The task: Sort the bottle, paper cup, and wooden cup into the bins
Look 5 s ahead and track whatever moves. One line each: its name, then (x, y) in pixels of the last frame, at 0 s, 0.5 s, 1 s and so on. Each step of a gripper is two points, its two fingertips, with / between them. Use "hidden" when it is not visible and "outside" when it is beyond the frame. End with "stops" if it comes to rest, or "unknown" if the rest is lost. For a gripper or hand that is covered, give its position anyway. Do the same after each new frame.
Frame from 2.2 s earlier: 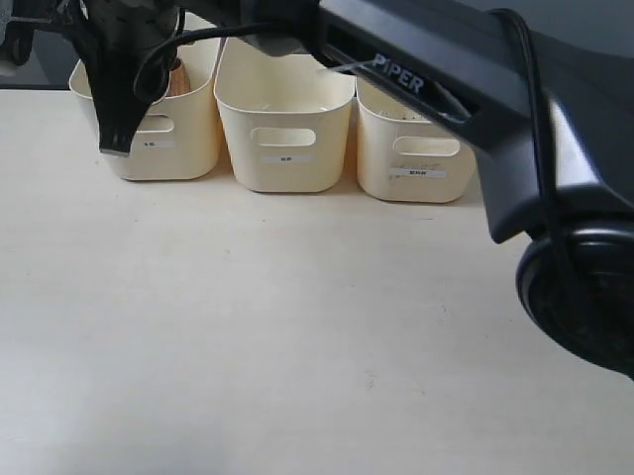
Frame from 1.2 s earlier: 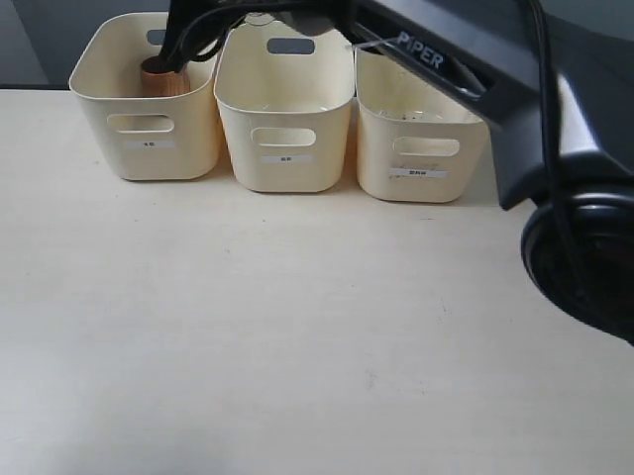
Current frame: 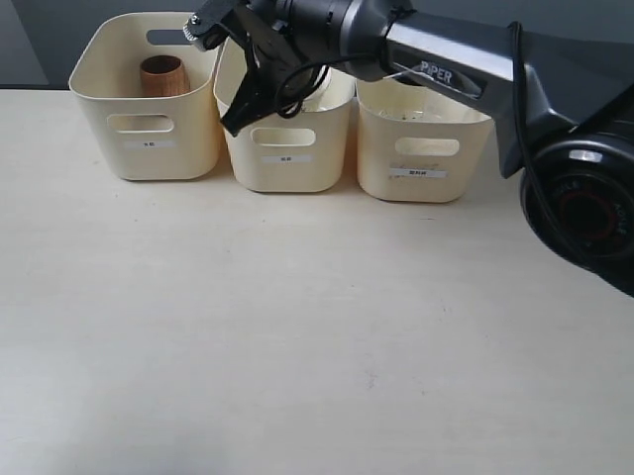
white paper cup: (305, 91) (301, 123) (308, 115) (311, 112) hidden (311, 112) stops
black robot gripper: (284, 104)/(316, 72) (280, 122)/(317, 91) (240, 86)/(287, 47) (193, 54)/(243, 10) outside outside outside outside outside outside outside

